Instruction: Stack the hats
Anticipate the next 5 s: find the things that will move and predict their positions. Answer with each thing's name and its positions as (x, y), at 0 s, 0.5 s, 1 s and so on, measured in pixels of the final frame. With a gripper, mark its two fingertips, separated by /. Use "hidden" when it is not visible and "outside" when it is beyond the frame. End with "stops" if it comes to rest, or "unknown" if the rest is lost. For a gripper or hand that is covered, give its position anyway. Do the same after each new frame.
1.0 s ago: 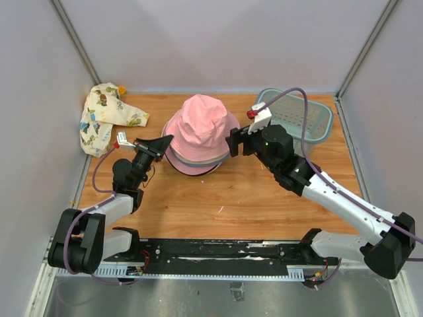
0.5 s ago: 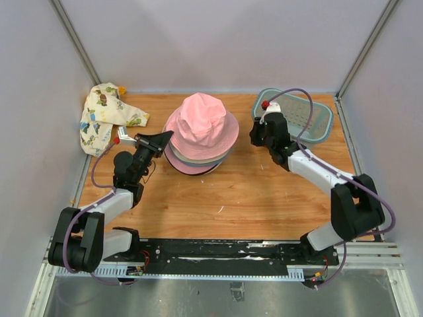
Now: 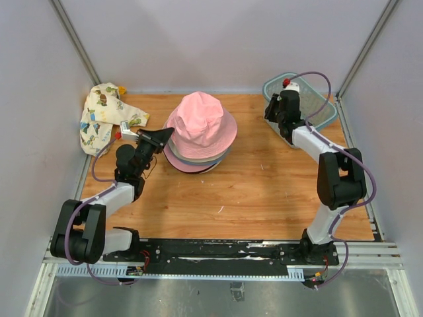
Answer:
robot's left gripper: (172, 128)/(172, 128) (171, 125)/(171, 125) (173, 124)/(173, 124) (173, 124)/(173, 124) (172, 125)/(172, 125) (171, 129)/(171, 129) (171, 133)/(171, 133) (172, 135)/(172, 135) (178, 146)/(178, 146) (177, 166)/(180, 163) (167, 164)/(172, 159)
robot's right gripper: (267, 110)/(272, 111) (254, 107)/(263, 111) (237, 113)/(241, 118) (228, 117)/(228, 122) (229, 118)/(229, 118) (228, 123)/(228, 123) (227, 123)/(227, 123) (223, 125)/(223, 126) (216, 112)/(216, 112) (212, 116)/(219, 120) (229, 116)/(238, 121)

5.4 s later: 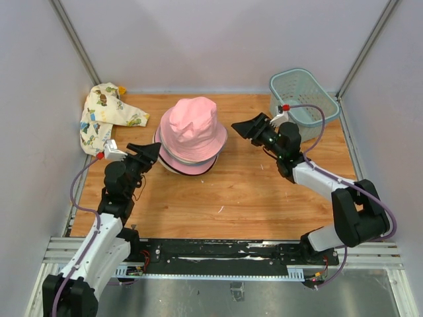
robot's left gripper: (152, 150)/(158, 142) (150, 138)/(155, 131) (155, 124)/(159, 118) (162, 122)/(164, 117) (165, 121)/(165, 121) (162, 126)/(162, 126) (162, 129)/(162, 129) (161, 133)/(161, 133) (159, 141)/(159, 141) (160, 143)/(160, 142) (156, 147)/(159, 141)
robot's right gripper: (232, 125)/(240, 130) (225, 128)/(232, 133) (223, 129)/(229, 134) (220, 131)/(226, 135) (218, 134)/(223, 138) (220, 136)/(220, 136) (218, 135)/(218, 136) (217, 134)/(217, 134) (209, 124)/(209, 124) (217, 131)/(217, 131) (219, 134)/(229, 139)

